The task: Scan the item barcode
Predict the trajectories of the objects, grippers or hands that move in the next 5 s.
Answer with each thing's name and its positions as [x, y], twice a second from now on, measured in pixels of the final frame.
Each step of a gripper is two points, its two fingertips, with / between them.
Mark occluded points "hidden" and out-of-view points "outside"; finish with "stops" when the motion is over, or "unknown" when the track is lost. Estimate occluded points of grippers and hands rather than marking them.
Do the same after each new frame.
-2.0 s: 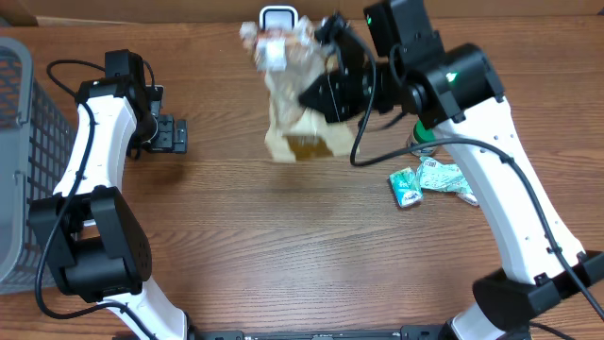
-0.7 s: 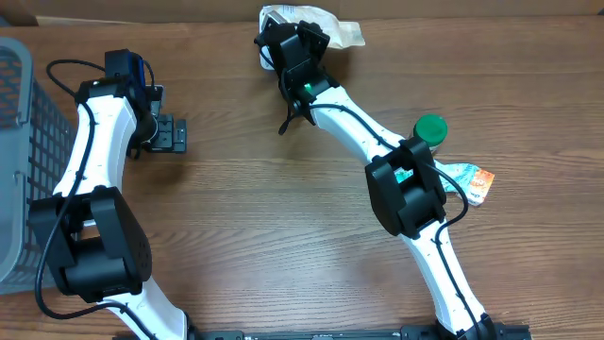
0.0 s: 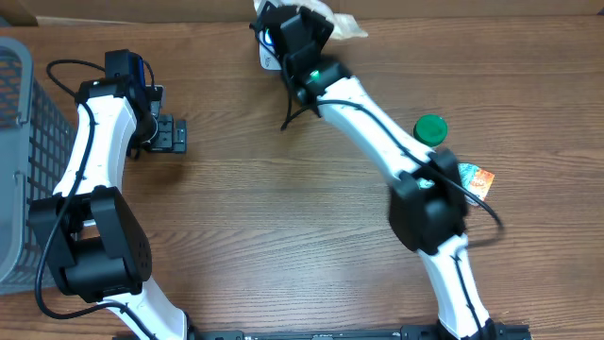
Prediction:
beige and brown snack pouch: [311, 16] [357, 52] [467, 123] [432, 169] [417, 196] [412, 205] stops
robot's right gripper: [316, 17]/[316, 17] [371, 64]/[371, 64] [468, 121]/[468, 121] [448, 128]/[479, 146] [477, 86]/[517, 106] [497, 150]/[557, 153] [505, 174]/[574, 171] [478, 164]/[548, 149] [424, 182]/[478, 164] [402, 204]/[449, 186] [402, 204]/[449, 186]

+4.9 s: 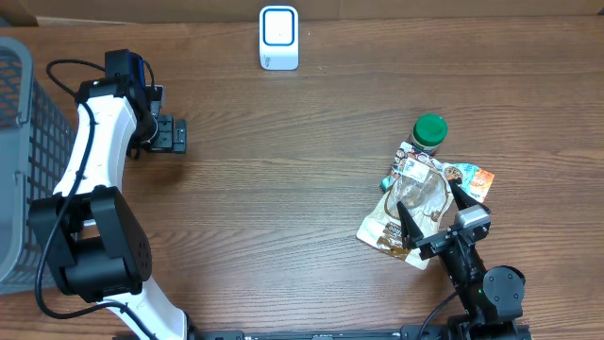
robot's left gripper: [136, 147]/[181, 146] [136, 147]/[181, 146] [137, 145]/[183, 145] [65, 114]/[136, 112] [38, 184]/[123, 176] [99, 180]/[166, 175] [129, 194]/[187, 190] [149, 199]/[202, 199] stops

